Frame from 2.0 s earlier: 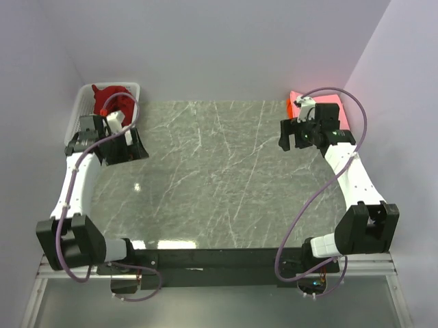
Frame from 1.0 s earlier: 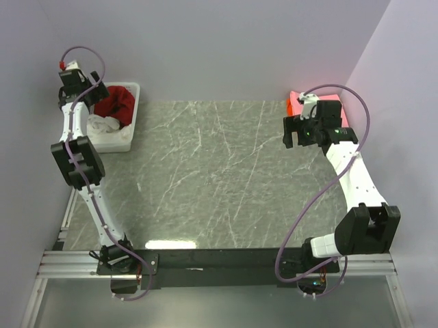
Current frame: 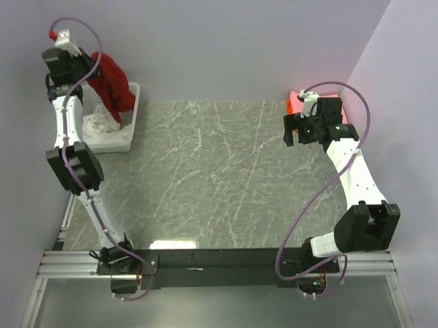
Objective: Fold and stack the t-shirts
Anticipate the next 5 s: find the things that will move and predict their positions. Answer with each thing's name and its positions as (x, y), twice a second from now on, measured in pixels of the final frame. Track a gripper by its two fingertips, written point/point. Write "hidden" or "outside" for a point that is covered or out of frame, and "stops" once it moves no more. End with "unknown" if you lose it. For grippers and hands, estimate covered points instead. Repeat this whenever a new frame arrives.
dark red t-shirt: (113, 85) (165, 117) (238, 187) (239, 189) (239, 189) (236, 191) (227, 195) (215, 198) (211, 200) stops
robot's left gripper: (101, 63)/(101, 63) (161, 49)/(163, 50) (147, 141)/(159, 144) (196, 174)/(204, 182) (208, 178)/(212, 180) (179, 160)/(179, 160) (186, 150)/(196, 150) (141, 130)/(151, 122) (172, 169)/(180, 178) (201, 211)/(199, 229) (206, 214)/(205, 217)
robot's right gripper: (285, 139)/(306, 134) (288, 131)/(310, 126) (284, 154)/(302, 145) (275, 172)/(286, 169) (265, 176)/(275, 176) (263, 183)/(263, 183) (251, 157)/(251, 157) (175, 180)/(180, 173) (233, 178)/(240, 173) (234, 195)/(241, 193) (235, 201)/(237, 200)

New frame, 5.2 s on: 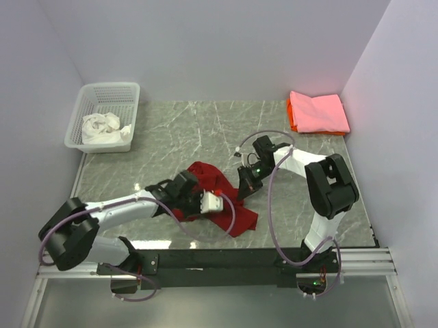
dark red t-shirt: (211, 200) (230, 176) (201, 212) (199, 212) (199, 212) (199, 212) (202, 201) (210, 176) (217, 166) (221, 180) (222, 186)
robot's left gripper: (203, 210)/(203, 210) (182, 136)/(182, 136) (156, 134)/(156, 134) (158, 141)/(158, 141) (158, 138)/(158, 138) (159, 138)/(159, 138) (154, 121)/(154, 121) (145, 109)/(145, 109) (139, 103)/(139, 103) (138, 115)/(138, 115) (142, 119)/(142, 119)
robot's right gripper: (238, 199)/(238, 199) (251, 171)/(251, 171) (235, 185)/(241, 173) (244, 164)/(252, 159) (263, 191)/(269, 185) (265, 190)/(269, 188) (282, 162)/(282, 162) (309, 144)/(309, 144) (322, 167)/(322, 167) (309, 206)/(318, 189) (272, 135)/(282, 132)

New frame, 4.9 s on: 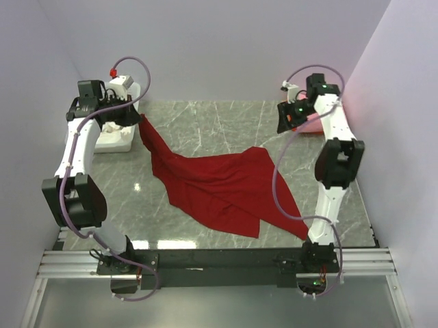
dark red t-shirt: (222, 186) (222, 186) (221, 188) (216, 193) (216, 193) (216, 193) (216, 193) (222, 177) (230, 150) (228, 152) (232, 176)
robot's left gripper: (142, 119)/(142, 119) (143, 120)/(143, 120) (144, 122)/(144, 122) (145, 128)/(145, 128) (145, 128)/(145, 128) (146, 128)/(146, 128) (146, 127)/(146, 127) (144, 117)/(144, 117) (124, 82)/(124, 82) (75, 89)/(75, 89) (37, 79)/(37, 79)
robot's right gripper: (276, 133)/(286, 130) (256, 154)/(266, 153) (263, 169)/(263, 169) (269, 199)/(273, 189) (258, 193)/(262, 190) (255, 198)/(261, 195) (257, 200)/(258, 199) (278, 147)/(278, 147) (327, 101)/(327, 101) (413, 125)/(413, 125) outside

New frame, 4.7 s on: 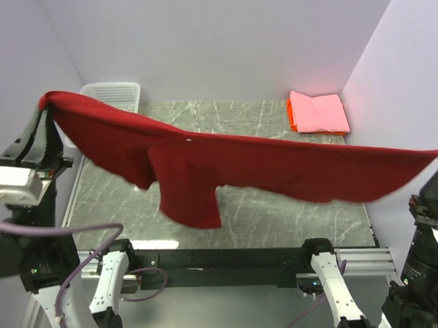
dark red t-shirt: (229, 161) (230, 184) (220, 193) (218, 182) (219, 180) (219, 186) stops
robot's left gripper: (44, 98)/(44, 98) (91, 84)/(91, 84) (146, 131)/(146, 131) (152, 108)/(152, 108) (153, 118)/(153, 118) (159, 144)/(159, 144) (160, 159)/(160, 159) (156, 154)/(156, 154) (159, 167)/(159, 167) (157, 169)/(163, 172) (159, 128)/(164, 130)
robot's right gripper: outside (363, 101)/(363, 101) (299, 135)/(299, 135) (293, 117)/(293, 117) (296, 124)/(296, 124) (297, 136)/(297, 136) (298, 138)/(298, 138) (300, 144)/(300, 144) (300, 153)/(300, 153) (300, 158)/(303, 154) (287, 129)/(289, 127)

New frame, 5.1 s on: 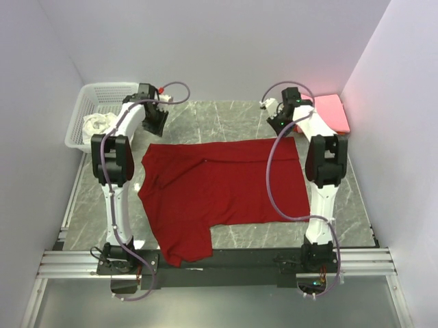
dark red t-shirt: (219, 189) (219, 189) (217, 188) (216, 188) (216, 188) (216, 188) (216, 188) (216, 188) (216, 188) (216, 188) (213, 179)
robot's left gripper: (158, 134)/(162, 136) (151, 149)/(153, 150) (151, 137)/(159, 140) (160, 166)/(167, 169) (161, 172)/(168, 174) (173, 153)/(179, 155) (181, 153)/(184, 153) (193, 168)/(193, 168) (195, 173)/(197, 174) (160, 171)/(163, 172) (158, 154)/(161, 155)
robot's right gripper: (279, 137)/(281, 136) (285, 145)/(287, 144) (285, 140)/(289, 136) (292, 156)/(294, 153) (293, 158)/(295, 154) (287, 152)/(289, 149) (286, 154)/(288, 151) (287, 154)/(289, 152) (286, 155)/(288, 153) (277, 159)/(279, 157) (278, 152)/(280, 150)

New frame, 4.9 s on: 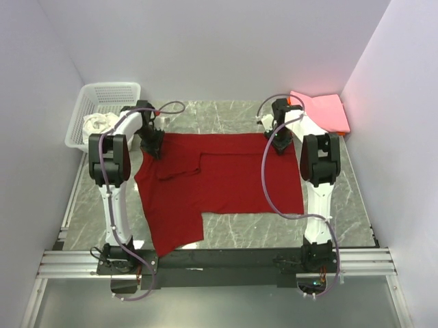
dark red t-shirt: (213, 180) (213, 177) (213, 176) (213, 176) (213, 176) (213, 176) (213, 176) (214, 174) (217, 169) (218, 162) (218, 157)
robot's left gripper: (158, 159)/(160, 159) (151, 154)/(161, 162) (146, 198)/(152, 212) (144, 201)/(151, 214) (152, 212)/(156, 225) (155, 219)/(157, 230) (155, 223)/(155, 225) (157, 216)/(157, 216) (150, 198)/(150, 198) (155, 163)/(155, 163) (156, 153)/(156, 153)
robot's right gripper: (279, 155)/(280, 153) (282, 153)/(290, 145) (294, 215)/(298, 209) (293, 213)/(296, 208) (297, 209)/(297, 207) (297, 206)/(297, 206) (297, 206)/(297, 206) (299, 205)/(299, 205) (305, 196)/(305, 196) (302, 170)/(302, 170) (301, 160)/(301, 160)

